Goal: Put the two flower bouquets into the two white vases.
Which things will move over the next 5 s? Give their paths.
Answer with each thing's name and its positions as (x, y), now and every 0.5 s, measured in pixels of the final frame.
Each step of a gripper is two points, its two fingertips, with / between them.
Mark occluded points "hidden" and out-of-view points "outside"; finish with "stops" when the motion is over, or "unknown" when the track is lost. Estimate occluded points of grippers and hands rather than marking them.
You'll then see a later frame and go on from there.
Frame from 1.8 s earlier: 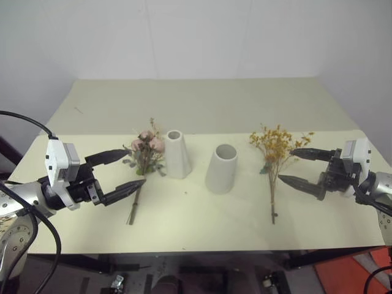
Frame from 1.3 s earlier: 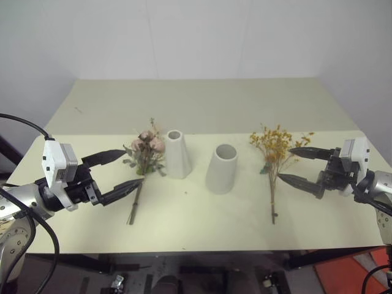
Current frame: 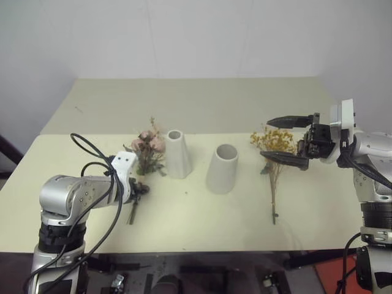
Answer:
pink rose bouquet: (144, 159) (145, 99) (146, 38) (157, 21) (170, 27) (178, 38) (178, 49) (179, 58) (180, 76) (182, 89) (182, 93)
left gripper: (146, 187)/(149, 190) (148, 136)/(151, 138) (150, 85)/(153, 87) (163, 68)/(167, 70) (177, 75)/(180, 77) (182, 93)/(185, 95) (181, 107)/(184, 109) (181, 114)/(184, 116) (175, 114)/(186, 123) (165, 121)/(181, 139) (156, 135)/(170, 160)
right gripper: (266, 123)/(260, 153) (264, 124)/(256, 153) (261, 125)/(253, 154) (263, 126)/(253, 155) (265, 129)/(253, 157) (268, 128)/(256, 157) (270, 128)/(256, 157) (270, 129)/(257, 158) (270, 129)/(257, 158) (273, 130)/(258, 156) (276, 132)/(262, 154)

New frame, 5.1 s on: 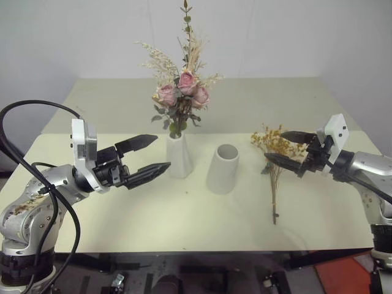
yellow flower bouquet: (275, 160) (275, 160) (275, 160) (270, 156) (305, 90) (319, 36) (282, 45) (250, 62) (237, 87) (227, 116) (229, 116)
left gripper: (158, 137)/(171, 164) (171, 143)/(179, 175) (175, 147)/(179, 180) (174, 147)/(178, 180) (171, 137)/(178, 168) (169, 129)/(180, 158) (169, 130)/(180, 158) (170, 132)/(181, 160) (167, 130)/(178, 159) (167, 130)/(178, 159) (148, 142)/(160, 170)
right gripper: (280, 135)/(264, 154) (290, 170)/(274, 179) (270, 187)/(267, 190) (273, 181)/(272, 183) (284, 124)/(282, 127) (280, 80)/(277, 82) (248, 95)/(246, 97) (221, 115)/(219, 117) (224, 124)/(213, 134) (235, 126)/(218, 145) (260, 133)/(247, 153)

